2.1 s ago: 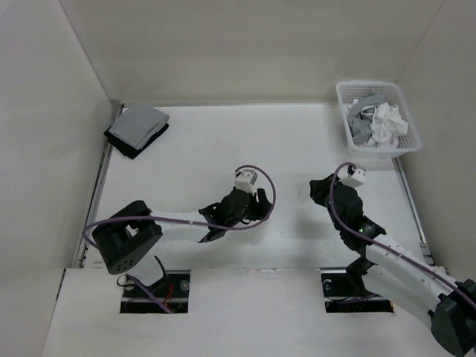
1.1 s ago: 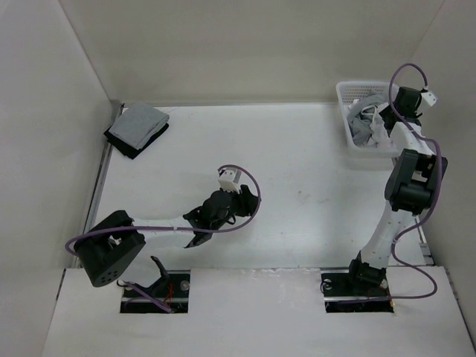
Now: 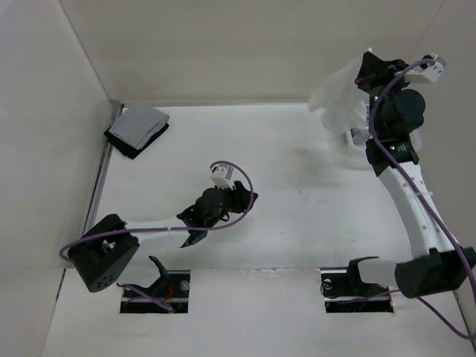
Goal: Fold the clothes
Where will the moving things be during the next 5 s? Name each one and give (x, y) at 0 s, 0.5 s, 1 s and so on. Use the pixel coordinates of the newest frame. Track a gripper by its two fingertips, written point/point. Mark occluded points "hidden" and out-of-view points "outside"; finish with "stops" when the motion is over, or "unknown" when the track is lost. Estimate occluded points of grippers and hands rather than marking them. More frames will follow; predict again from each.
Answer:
white camisole top: (344, 98) (265, 161) (257, 177) (250, 192) (241, 203) (229, 206) (222, 207) (220, 207) (233, 202) (245, 195) (249, 191)
robot's left gripper: (247, 192)/(256, 193) (198, 177)/(206, 173) (200, 194)/(209, 190) (208, 199)/(219, 195) (210, 197)/(221, 195) (215, 193)/(217, 192) (207, 179)/(209, 179) (203, 184)/(205, 183) (200, 181)/(201, 180) (180, 174)/(182, 173) (181, 188)/(182, 187)
robot's right gripper: (369, 52)/(369, 52) (289, 98)/(289, 98) (278, 148)/(278, 148) (248, 226)/(257, 224) (262, 229)/(274, 229) (275, 221)/(275, 221) (261, 214)/(272, 213) (251, 218)/(261, 217) (260, 196)/(260, 196) (312, 148)/(312, 148) (309, 105)/(309, 105)

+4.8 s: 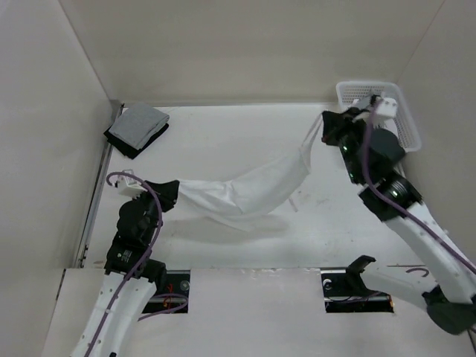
white camisole top: (251, 192) (246, 189) (241, 186) (241, 186) (241, 186) (252, 193) (255, 195) (251, 192) (248, 199) (247, 210) (247, 210)
robot's left gripper: (176, 181)/(177, 180) (186, 195)/(188, 193) (183, 190)/(184, 188) (177, 200)/(181, 195) (175, 205)/(181, 199) (194, 203)/(206, 198) (210, 206)/(221, 205) (217, 189)/(219, 188) (210, 188)/(212, 188) (201, 183)/(210, 180) (197, 217)/(203, 214)
robot's right gripper: (323, 111)/(323, 111) (286, 127)/(293, 129) (269, 214)/(277, 215) (265, 217)/(269, 218) (268, 217)/(268, 217) (293, 206)/(293, 206) (296, 214)/(296, 214) (296, 201)/(296, 201) (299, 198)/(299, 198) (295, 194)/(295, 194) (295, 195)/(295, 195)

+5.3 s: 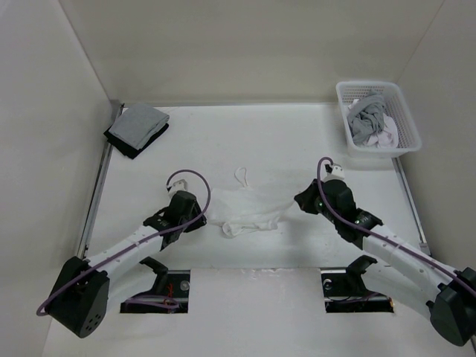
white camisole top: (247, 210) (247, 210) (245, 203) (244, 188) (243, 159) (234, 114) (240, 145) (239, 182) (238, 198) (242, 171) (242, 170)
robot's left gripper: (198, 220)/(205, 218) (204, 217)/(210, 215) (207, 200)/(208, 199) (177, 146)/(178, 145) (181, 119)/(182, 118) (157, 60)/(158, 58) (184, 178)/(185, 177) (187, 205)/(187, 204) (190, 166)/(191, 165) (196, 135)/(200, 129) (186, 184)/(192, 176)
robot's right gripper: (295, 196)/(295, 196) (295, 198)/(295, 198) (295, 195)/(295, 195) (314, 185)/(314, 185) (294, 123)/(294, 123) (305, 63)/(305, 63) (292, 187)/(292, 187) (281, 238)/(281, 238) (293, 185)/(293, 185) (288, 140)/(293, 144) (285, 186)/(287, 187)

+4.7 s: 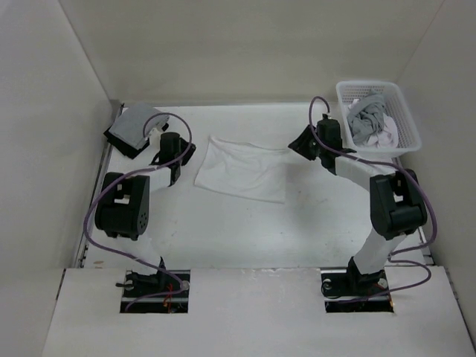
white camisole top: (242, 170) (242, 170) (242, 170) (242, 170) (242, 172) (242, 180) (241, 190) (240, 191) (237, 195) (235, 200) (234, 201)
robot's left gripper: (190, 150)/(194, 145) (189, 187)/(196, 180) (193, 183)/(197, 178) (195, 182)/(196, 181) (194, 180)/(195, 179) (170, 166)/(171, 165) (184, 167)/(186, 166) (192, 153)/(193, 152) (185, 189)/(186, 188) (179, 200)/(182, 196) (189, 190)/(192, 187)
robot's right gripper: (290, 146)/(294, 149) (285, 199)/(291, 201) (282, 199)/(288, 203) (283, 198)/(285, 200) (283, 196)/(283, 196) (306, 191)/(306, 191) (296, 179)/(296, 179) (290, 163)/(290, 163) (287, 202)/(287, 202) (282, 217)/(286, 218) (272, 201)/(272, 201)

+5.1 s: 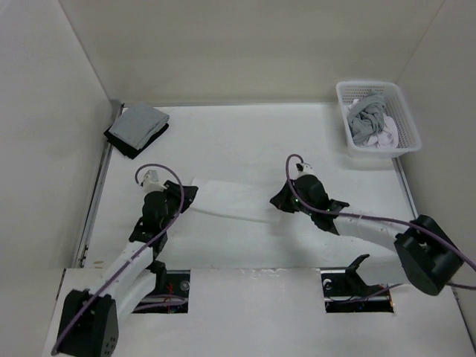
white camisole top: (234, 201) (234, 201) (234, 201) (235, 201) (240, 201) (245, 199) (234, 199) (230, 198) stops
robot's left gripper: (193, 190)/(196, 187) (191, 195)/(194, 192) (187, 188)/(190, 184) (195, 185)/(199, 181) (202, 181)/(206, 178) (205, 182)/(209, 179) (196, 174)/(199, 171) (221, 188)/(224, 185) (218, 196)/(222, 194) (206, 193)/(210, 190) (186, 173)/(195, 167)
robot's right gripper: (271, 200)/(271, 200) (275, 191)/(275, 191) (281, 192)/(285, 194) (273, 206)/(275, 207) (288, 202)/(288, 202) (267, 185)/(267, 185) (217, 187)/(226, 186) (237, 189)/(237, 189) (238, 188)/(238, 188) (242, 179)/(242, 179) (286, 156)/(292, 158)

